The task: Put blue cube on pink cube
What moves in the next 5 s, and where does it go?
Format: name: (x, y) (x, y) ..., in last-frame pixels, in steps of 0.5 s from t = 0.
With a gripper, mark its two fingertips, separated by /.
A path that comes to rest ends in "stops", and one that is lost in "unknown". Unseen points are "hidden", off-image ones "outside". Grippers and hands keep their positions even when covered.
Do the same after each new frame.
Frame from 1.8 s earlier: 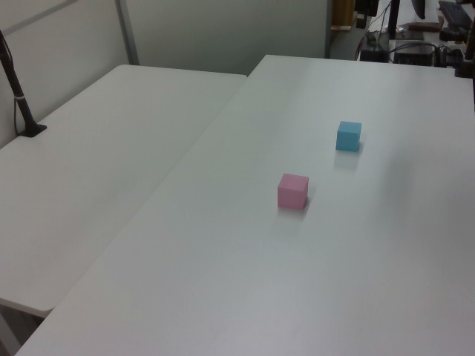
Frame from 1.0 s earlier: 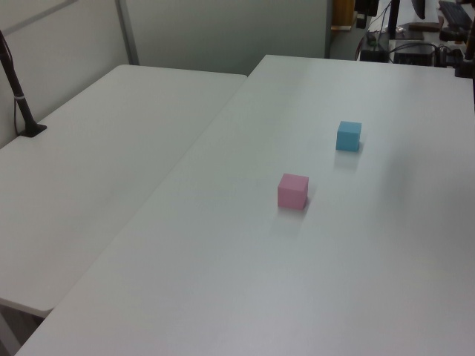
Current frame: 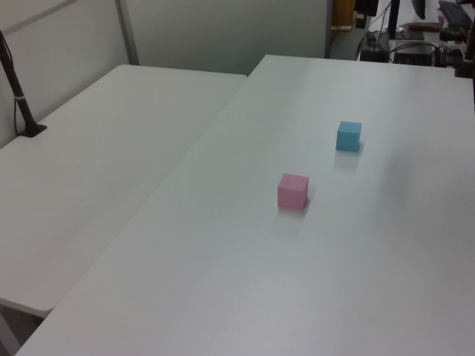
gripper: (372, 17)/(361, 28) (369, 17)/(358, 28) (368, 17)/(357, 29) (366, 18)/(355, 30) (365, 19)/(355, 31) (369, 32)/(361, 44) (364, 68)/(359, 80) (361, 100)/(358, 114) (354, 115)/(351, 130) (352, 124)/(350, 140) (352, 129)/(350, 140)

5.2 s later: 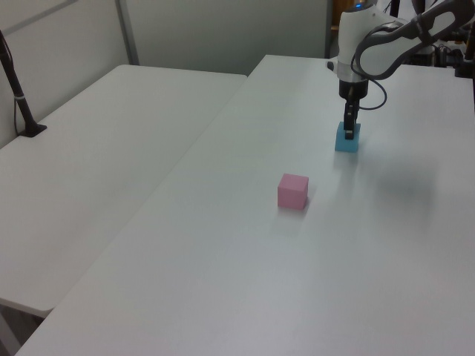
blue cube: (347, 137) (343, 104) (338, 81) (315, 107) (295, 150) (292, 169) stops
gripper: (352, 129)/(349, 139) (348, 98)/(345, 107) (343, 73)/(339, 79) (323, 95)/(318, 103) (299, 141)/(292, 151) (297, 157)/(292, 168) (299, 163)/(294, 175) (301, 153)/(292, 176) (319, 97)/(303, 115) (348, 38)/(333, 52) (371, 14)/(359, 25)

